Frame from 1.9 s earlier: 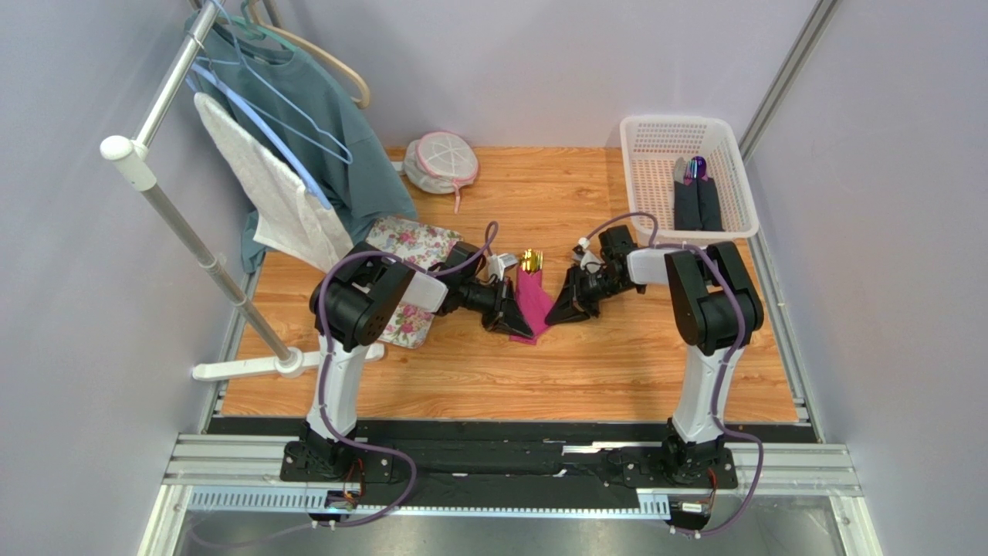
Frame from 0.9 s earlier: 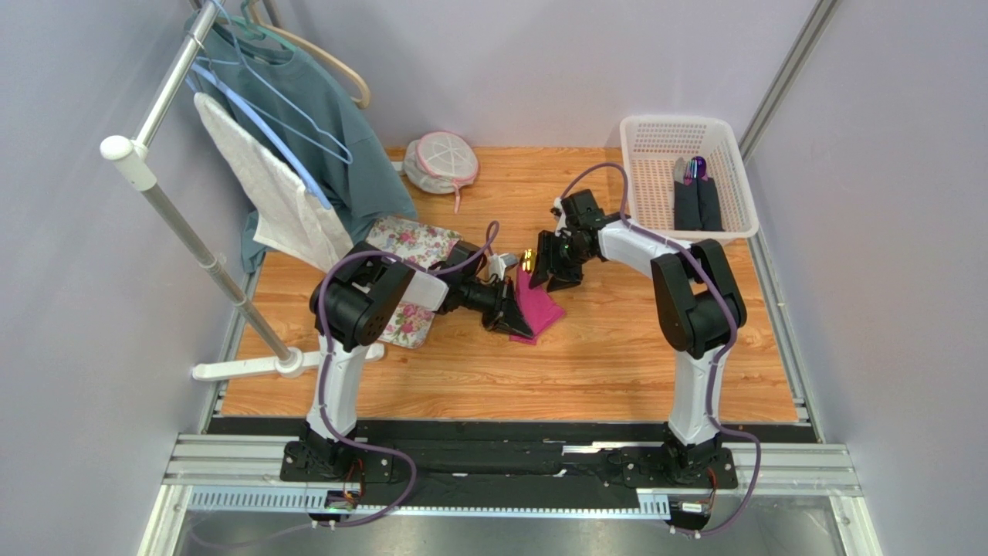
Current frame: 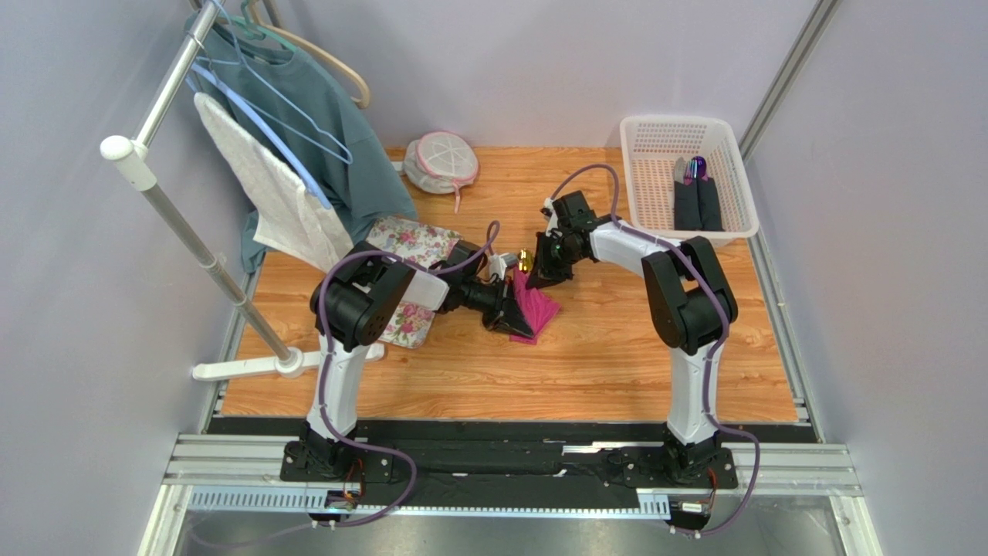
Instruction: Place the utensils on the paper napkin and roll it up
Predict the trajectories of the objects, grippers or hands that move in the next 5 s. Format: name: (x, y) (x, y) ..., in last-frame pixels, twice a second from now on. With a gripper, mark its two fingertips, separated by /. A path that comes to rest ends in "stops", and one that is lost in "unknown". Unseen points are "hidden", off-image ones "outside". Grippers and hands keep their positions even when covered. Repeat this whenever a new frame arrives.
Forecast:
pink napkin roll with utensils: (533, 301) (534, 300) (532, 292) (535, 275) (539, 261) (532, 268) (526, 276) (525, 270) (522, 268) (516, 262) (512, 261)
robot's left gripper: (532, 335)/(532, 335) (512, 307)/(525, 302) (475, 272)/(501, 276) (470, 239)/(492, 255) (486, 233)/(499, 244) (509, 250)/(517, 262) (517, 257)/(522, 265) (518, 260)/(522, 266) (522, 257)/(524, 259) (515, 255)/(515, 255) (509, 251)/(509, 251)
robot's right gripper: (529, 288)/(529, 288) (533, 286)/(533, 286) (529, 276)/(529, 276) (531, 256)/(531, 256) (540, 231)/(540, 231) (524, 247)/(524, 247) (519, 252)/(519, 252) (519, 247)/(519, 247) (518, 245)/(518, 245) (520, 241)/(531, 238) (543, 267)/(554, 260)

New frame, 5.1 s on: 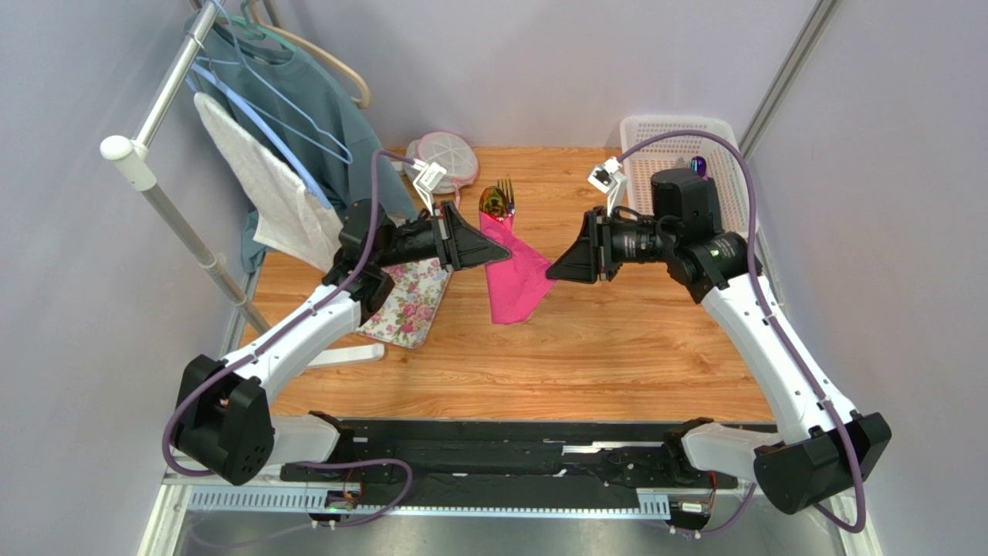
pink napkin roll with utensils: (511, 261) (509, 260) (508, 260) (509, 261) (509, 254) (508, 241) stops
robot's left gripper: (509, 251)/(509, 251) (509, 251)/(509, 251) (517, 255)/(517, 255) (521, 257)/(521, 257) (519, 250)/(519, 250) (505, 230)/(505, 230) stops
robot's right gripper: (547, 274)/(552, 270) (547, 275)/(547, 275) (523, 278)/(523, 278) (499, 286)/(499, 286) (517, 276)/(518, 276) (555, 274)/(565, 268) (525, 289)/(534, 282) (512, 292)/(513, 289) (515, 296)/(517, 291) (522, 303)/(526, 294) (557, 259)/(566, 250)

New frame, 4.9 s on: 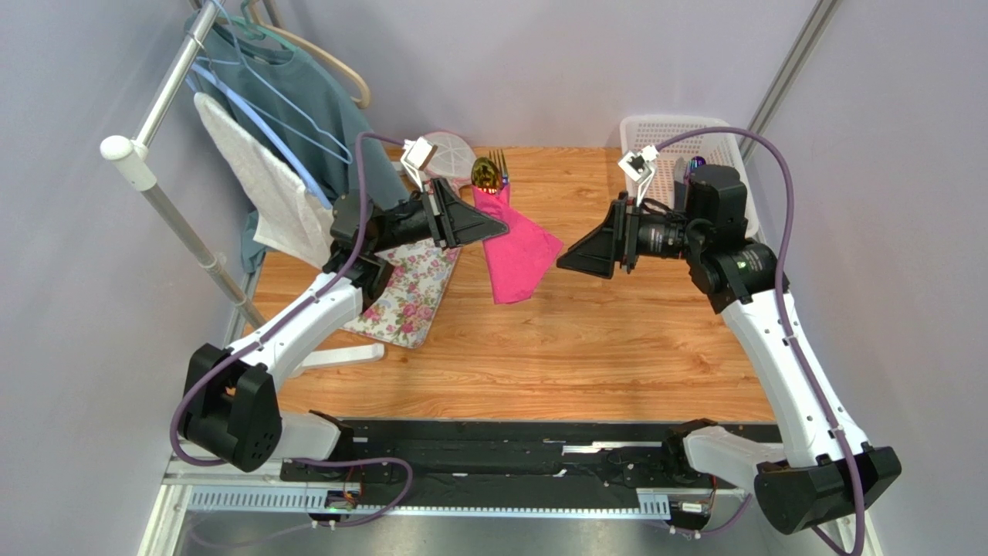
robot's right gripper: (557, 261)/(567, 252) (556, 248)/(558, 246) (533, 256)/(533, 256) (504, 264)/(504, 264) (537, 237)/(547, 231) (537, 244)/(555, 233) (504, 258)/(525, 250) (496, 258)/(519, 250) (493, 264)/(508, 257) (495, 262)/(504, 258) (496, 259)/(499, 257)

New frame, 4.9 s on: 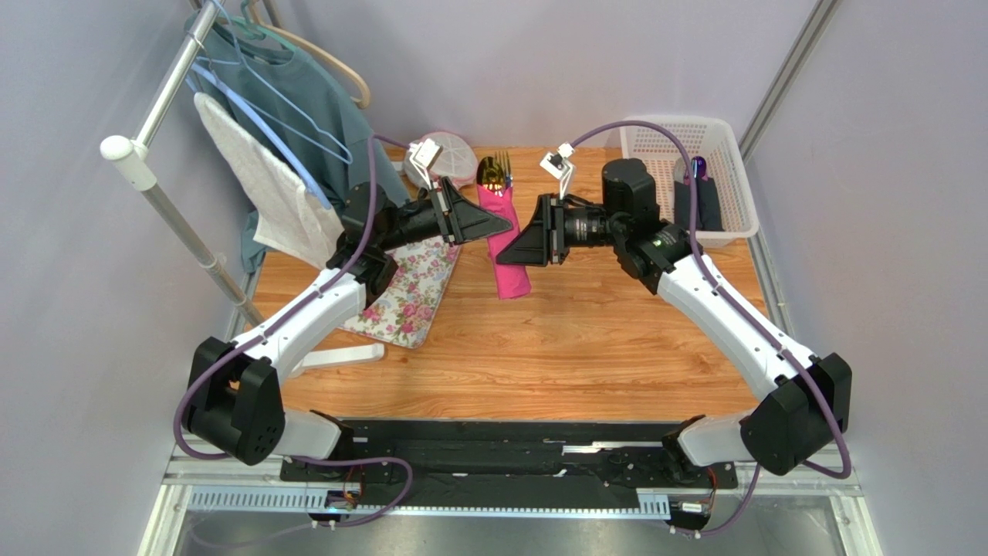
robot's right gripper: (496, 259)/(500, 257) (498, 257)/(498, 257) (501, 253)/(501, 253) (501, 251)/(501, 251) (503, 250)/(503, 250) (512, 239)/(517, 237) (510, 251)/(516, 248) (507, 270)/(514, 266) (512, 269)/(519, 264) (515, 213)/(521, 213) (513, 210)/(519, 209)

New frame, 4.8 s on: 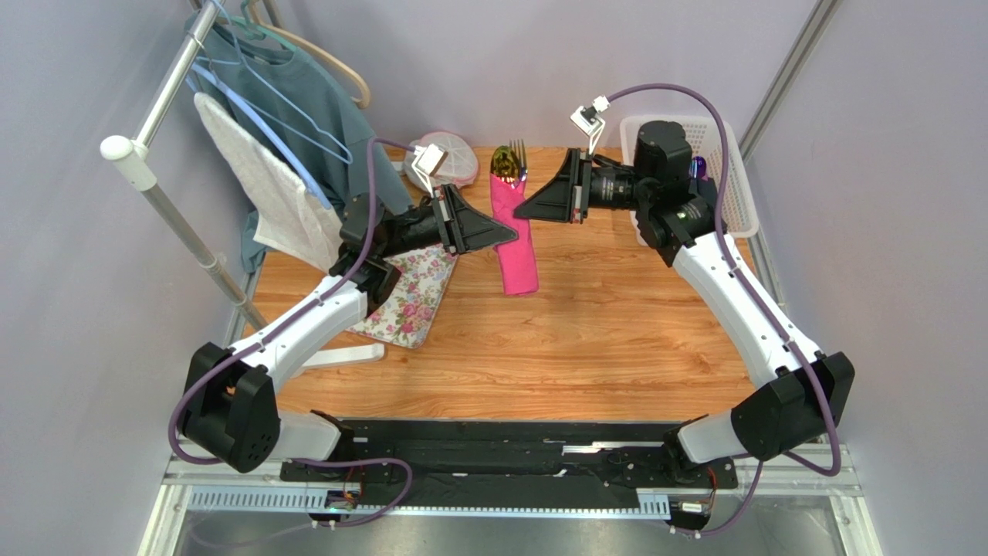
pink napkin roll with utensils: (513, 222) (516, 227) (518, 225) (523, 225) (567, 212) (654, 177) (680, 162) (661, 175) (651, 185) (650, 193) (650, 196)
robot's left gripper: (517, 234)/(517, 234) (520, 238)/(520, 238) (523, 237)/(523, 237) (524, 234)/(524, 234) (514, 227)/(517, 227) (512, 240)/(515, 240) (508, 247)/(511, 246) (503, 250)/(507, 247) stops
robot's right gripper: (516, 210)/(516, 210) (516, 227)/(520, 228) (510, 221)/(511, 223) (511, 220)/(511, 220) (554, 208)/(554, 208) (665, 166)/(665, 166) (681, 150)/(681, 150) (656, 170)/(656, 170) (650, 185)/(650, 185) (647, 192)/(647, 192) (645, 189)/(655, 196)

